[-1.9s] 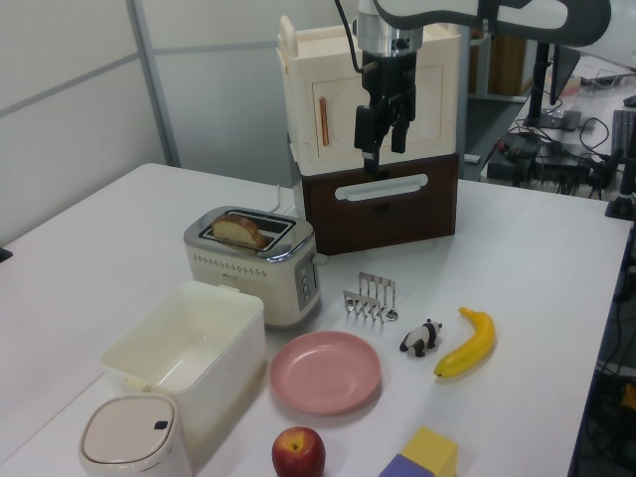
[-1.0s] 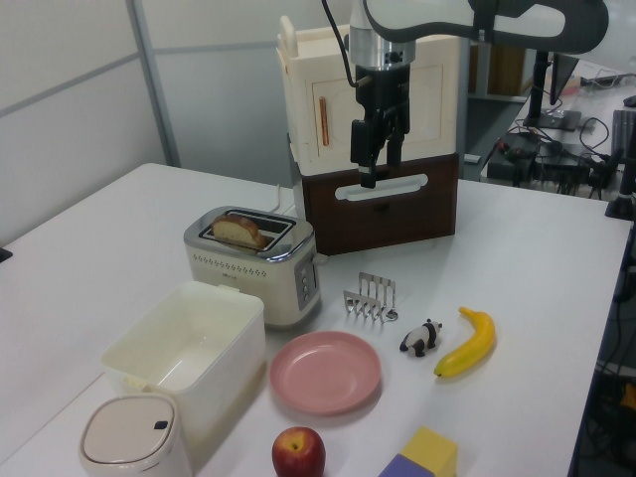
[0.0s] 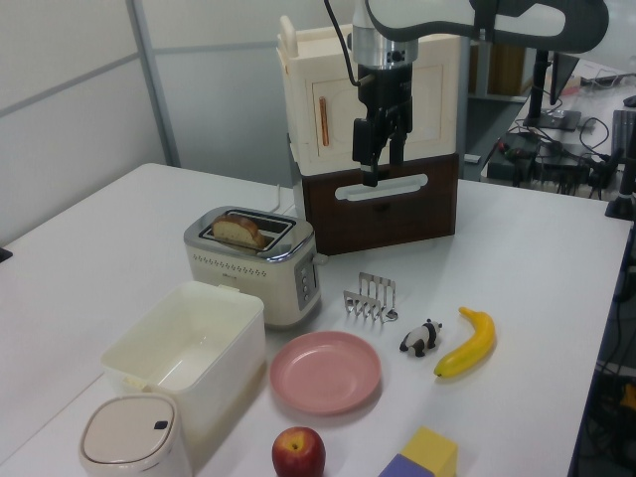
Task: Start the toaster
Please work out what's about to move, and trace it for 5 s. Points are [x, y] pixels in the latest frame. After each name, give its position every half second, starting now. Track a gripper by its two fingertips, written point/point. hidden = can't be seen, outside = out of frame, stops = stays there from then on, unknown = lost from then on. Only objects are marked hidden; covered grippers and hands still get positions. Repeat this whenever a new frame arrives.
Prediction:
gripper: [395, 165]/[370, 184] [379, 156]/[354, 176] [353, 174]/[324, 193] [344, 177]/[316, 196] [341, 183]/[327, 192] [319, 195]/[318, 195] [319, 212]/[319, 212] [327, 223]/[327, 223] [331, 234]/[331, 234] [335, 245]/[335, 245] [332, 247]/[331, 247]

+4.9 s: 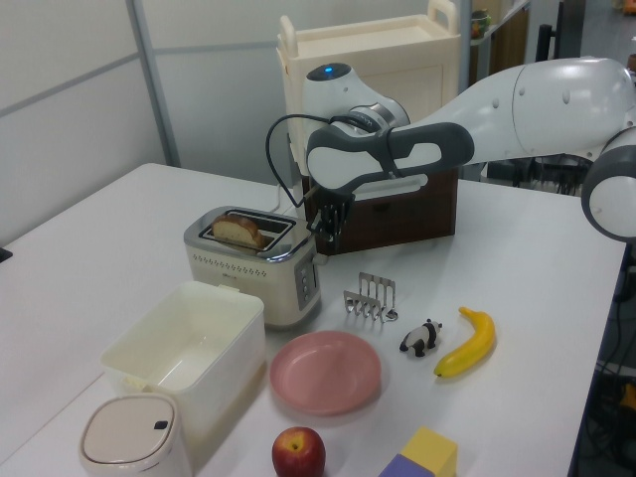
toaster lever: [320, 258] [320, 258] [320, 259] [320, 260] [320, 264] [321, 270] [322, 278] [322, 282] [322, 284] [323, 285] [322, 274]
slice of bread: [238, 234] [238, 234] [238, 234] [238, 234] [239, 235] [240, 239] [242, 245] [243, 247] [243, 248] [243, 248] [241, 242]
gripper: [332, 247]/[332, 247] [330, 250]/[330, 250] [326, 250]/[326, 251] [321, 255]/[321, 256] [319, 259]/[319, 259] [323, 265]/[322, 265] [323, 272]/[323, 273] [324, 277]/[324, 277] [324, 280]/[324, 280] [325, 280]/[324, 281] [326, 268]/[326, 268]

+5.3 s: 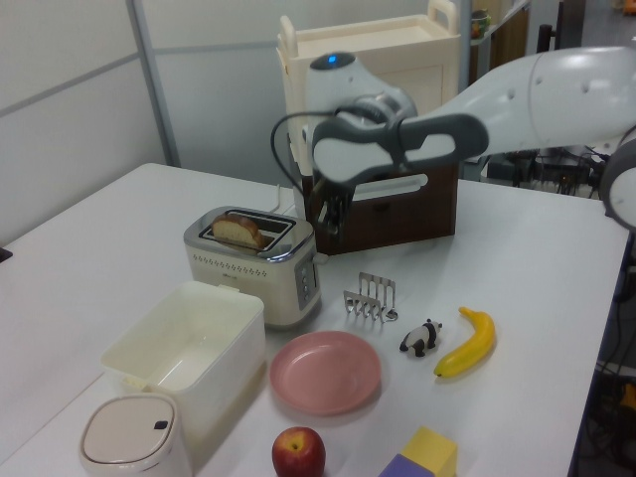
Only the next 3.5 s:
gripper: [335, 239]/[335, 239] [352, 208]/[352, 209] [363, 183]/[363, 183] [366, 176]/[365, 177] [387, 157]/[369, 173] [391, 151]/[366, 171] [391, 151]/[367, 171] [386, 154]/[362, 174]

